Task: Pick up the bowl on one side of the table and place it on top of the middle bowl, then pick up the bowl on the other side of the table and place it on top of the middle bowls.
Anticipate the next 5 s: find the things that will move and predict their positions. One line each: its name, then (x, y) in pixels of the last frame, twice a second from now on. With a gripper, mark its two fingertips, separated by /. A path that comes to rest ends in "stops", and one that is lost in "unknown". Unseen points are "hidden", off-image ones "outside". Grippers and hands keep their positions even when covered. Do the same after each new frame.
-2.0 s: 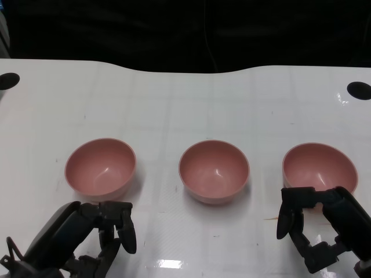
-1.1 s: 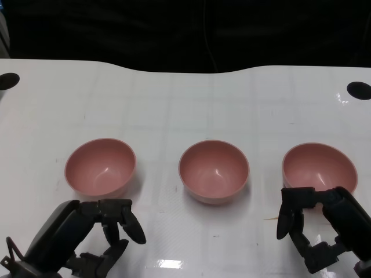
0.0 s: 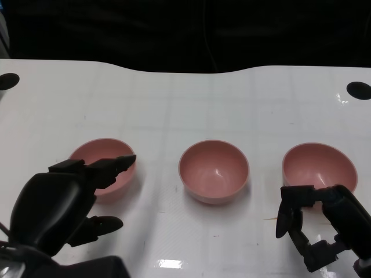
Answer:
pink bowl: (100, 170) (100, 170) (100, 170) (98, 169) (104, 166) (119, 139) (145, 130) (177, 121) (195, 128) (212, 141) (215, 147)
left gripper: (122, 224)/(136, 156) (117, 215)/(128, 164) (112, 207)/(121, 171) (110, 206)/(116, 186) (123, 198)/(120, 182) (138, 176)/(131, 160) (159, 169)/(152, 151) (186, 158)/(176, 138) (199, 166)/(190, 145) (212, 177)/(205, 154) (213, 183)/(209, 161)

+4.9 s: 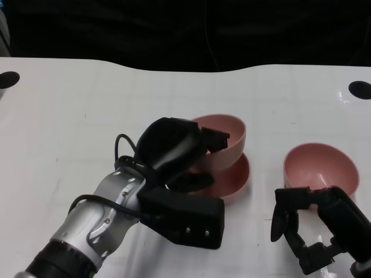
pink bowl: (214, 144) (216, 161) (217, 166) (217, 169) (217, 167) stops
left gripper: (214, 180)/(208, 156) (210, 198)/(214, 178) (212, 201)/(233, 159) (212, 209)/(240, 153) (209, 221)/(235, 163) (207, 222)/(231, 161) (199, 208)/(219, 146) (162, 194)/(184, 169) (128, 220)/(149, 231) (119, 236)/(137, 254) (120, 237)/(137, 255)
right gripper: (283, 229)/(273, 242) (283, 229)/(272, 242) (283, 230)/(273, 242) (284, 230)/(273, 243) (284, 231)/(274, 243) (284, 230)/(274, 243) (285, 228)/(274, 242) (287, 222)/(273, 236) (282, 210)/(265, 207) (290, 207)/(278, 161) (298, 208)/(290, 151)

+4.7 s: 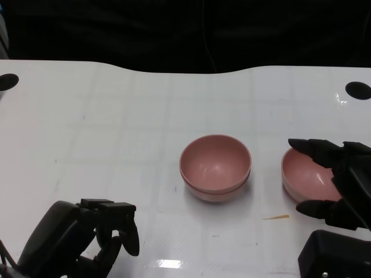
pink bowl: (320, 175) (319, 175) (319, 175) (313, 163) (299, 135) (283, 112) (249, 114) (228, 130) (220, 147) (214, 161) (215, 163)
left gripper: (119, 237)/(136, 255) (121, 237)/(138, 255) (122, 237)/(140, 255) (124, 237)/(141, 255) (126, 238)/(142, 257) (126, 238)/(143, 257) (126, 239)/(143, 258) (128, 242)/(144, 260) (130, 242)/(146, 261) stops
right gripper: (296, 207)/(289, 141) (300, 209)/(291, 157) (304, 210)/(293, 174) (301, 202)/(291, 178) (288, 177)/(283, 162) (271, 156)/(271, 144) (245, 159)/(243, 140) (230, 174)/(225, 155) (227, 183)/(209, 163) (225, 189)/(196, 168) (228, 197)/(196, 162)

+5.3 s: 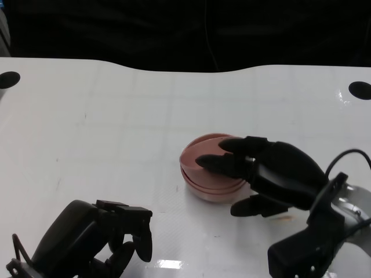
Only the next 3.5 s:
right gripper: (231, 211)/(195, 160) (238, 222)/(202, 166) (239, 225)/(203, 170) (241, 226)/(203, 174) (241, 224)/(206, 171) (251, 216)/(224, 184) (268, 217)/(247, 211) (285, 226)/(264, 242)

